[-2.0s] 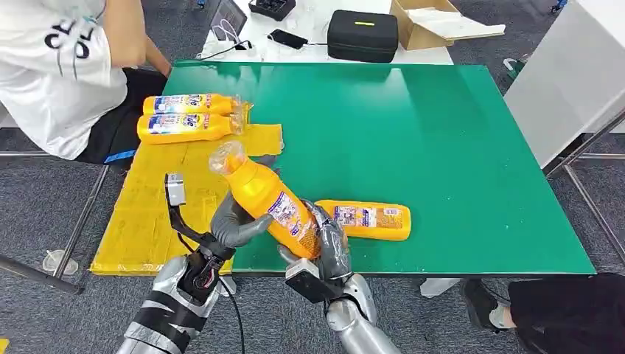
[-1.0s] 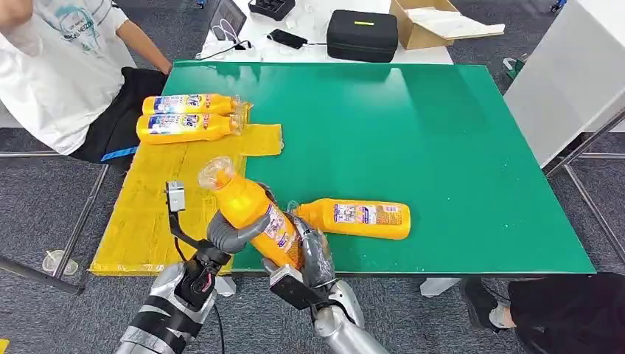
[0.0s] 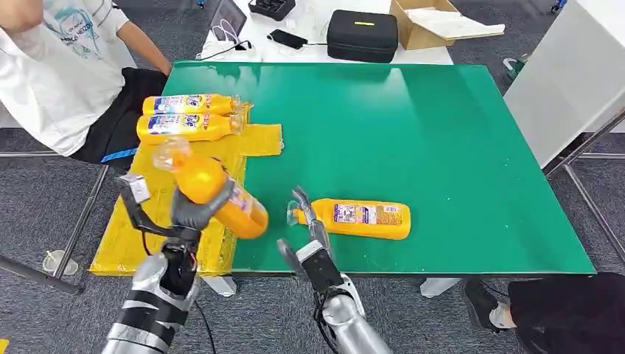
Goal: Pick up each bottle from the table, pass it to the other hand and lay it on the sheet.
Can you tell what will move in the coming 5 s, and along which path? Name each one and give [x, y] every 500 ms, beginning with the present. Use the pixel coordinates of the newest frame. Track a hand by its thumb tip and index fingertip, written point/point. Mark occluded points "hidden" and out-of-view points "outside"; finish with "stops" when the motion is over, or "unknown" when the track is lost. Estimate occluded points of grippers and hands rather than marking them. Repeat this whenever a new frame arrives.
orange detergent bottle: [215, 192] [125, 149] [154, 177] [164, 194] [174, 209] [189, 211] [188, 208] [178, 164] [176, 153] stops
left robot hand: [231, 182]/[213, 161] [156, 149]/[132, 115] [181, 193]/[174, 152] [192, 211]/[190, 171] [205, 227]/[207, 186] [228, 237]/[225, 184] [215, 218]/[212, 177] [140, 172]/[80, 147] [136, 172]/[63, 146] [153, 178]/[84, 148] [168, 178]/[105, 146]
right robot hand: [280, 242]/[297, 189] [318, 225]/[325, 155] [291, 211]/[338, 151] [279, 222]/[328, 155] [269, 230]/[318, 159] [268, 232]/[312, 163] [269, 230]/[312, 165] [305, 221]/[327, 164] [344, 227]/[355, 171] [360, 232]/[368, 182] [362, 234]/[368, 193]
human hand on the left: outside outside outside outside [97, 100]/[106, 111] [145, 175]/[132, 201] [149, 186]/[144, 206] [138, 144]/[139, 161] [138, 115]/[140, 127] outside outside

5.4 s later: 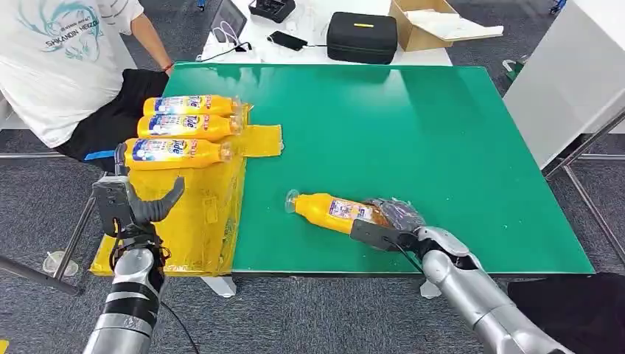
orange detergent bottle: [347, 215] [344, 204] [393, 158] [369, 176] [272, 204] [251, 210] [250, 213] [245, 213] [226, 203] [142, 171] [135, 181]
left robot hand: [181, 178]/[121, 145] [194, 184]/[145, 149] [227, 191]/[200, 149] [242, 206]/[229, 151] [270, 215]/[256, 158] [270, 219]/[264, 165] [266, 216]/[265, 179] [263, 214]/[255, 184] [245, 204]/[232, 175] [167, 178]/[140, 143] [160, 194]/[141, 155]
right robot hand: [363, 236]/[367, 201] [359, 232]/[371, 197] [387, 201]/[428, 168] [365, 219]/[399, 183] [290, 246]/[309, 202] [270, 252]/[288, 206] [267, 256]/[287, 207] [261, 265]/[288, 203] [266, 262]/[292, 200] [304, 238]/[312, 172] [320, 239]/[325, 162]

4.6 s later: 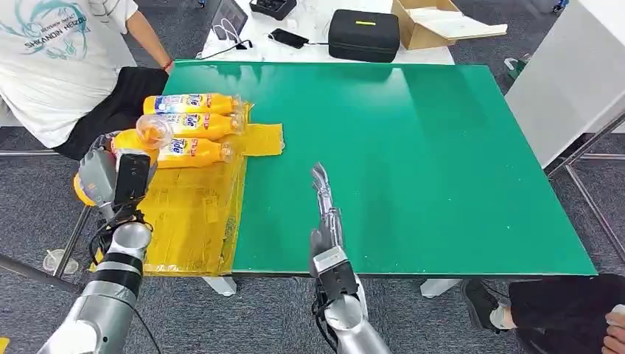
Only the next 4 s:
orange detergent bottle: [120, 162] [140, 188] [152, 202] [159, 210] stops
left robot hand: [146, 171]/[115, 135] [165, 202]/[150, 162] [178, 219]/[172, 175] [189, 229]/[187, 181] [198, 223]/[183, 174] [167, 183]/[117, 149] [111, 161]/[24, 147] [154, 210]/[78, 186] [186, 246]/[118, 215]
right robot hand: [314, 232]/[317, 164] [322, 241]/[328, 161] [322, 245]/[327, 163] [319, 246]/[319, 167] [315, 244]/[314, 170] [314, 242]/[320, 174] [321, 238]/[348, 179] [338, 247]/[392, 197] [351, 253]/[425, 210]
human hand on the left: outside [49, 138]/[56, 163] [87, 128]/[93, 147] [144, 113]/[149, 122] [152, 113]/[157, 121] [153, 103]/[158, 111] [167, 67]/[171, 76] [197, 45]/[203, 52] [219, 28]/[226, 33]

